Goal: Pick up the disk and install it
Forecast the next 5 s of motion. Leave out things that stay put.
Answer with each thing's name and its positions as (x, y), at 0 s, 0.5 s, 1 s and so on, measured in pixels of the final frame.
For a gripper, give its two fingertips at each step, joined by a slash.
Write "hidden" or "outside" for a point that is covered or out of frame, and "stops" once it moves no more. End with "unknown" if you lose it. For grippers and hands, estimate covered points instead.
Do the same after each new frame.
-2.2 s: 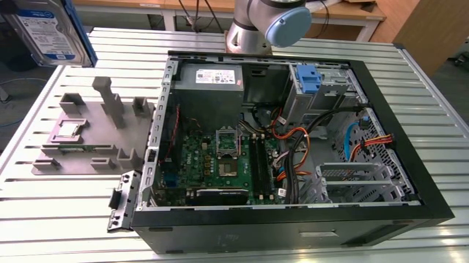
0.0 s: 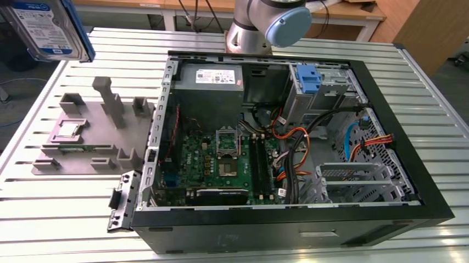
hard disk in blue caddy: (48, 28) (47, 27) (46, 27) (46, 26) (46, 26) (45, 26) (45, 26) (45, 25) (44, 23) (42, 21) (41, 19)
gripper: (13, 4)/(5, 13) (12, 2)/(4, 11) outside/(2, 9) outside/(1, 7) outside/(1, 6) outside/(0, 6) outside/(0, 6) outside outside outside outside

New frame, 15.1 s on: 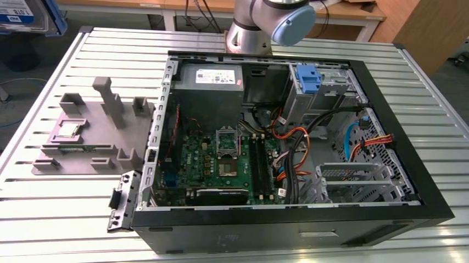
hard disk in blue caddy: (30, 15) (33, 16) (35, 16) (37, 16) (37, 16) (38, 16) (38, 16) (40, 16) (42, 16) (44, 16) (47, 16)

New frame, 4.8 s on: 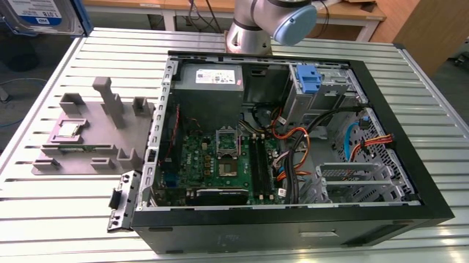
hard disk in blue caddy: (45, 16) (48, 16) (51, 16) (54, 16) (56, 16) (59, 16) (62, 16) (62, 17) (60, 19) (61, 19) (65, 20)

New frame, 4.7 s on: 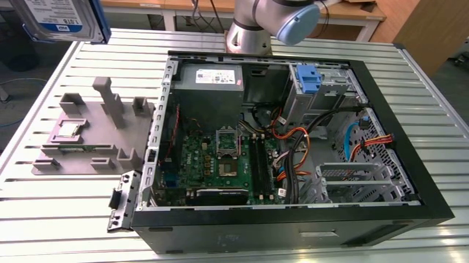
hard disk in blue caddy: (62, 20) (66, 20) (71, 20) (75, 20) (77, 20) (79, 20) (81, 20) (83, 20) (85, 20) (88, 20) (91, 20)

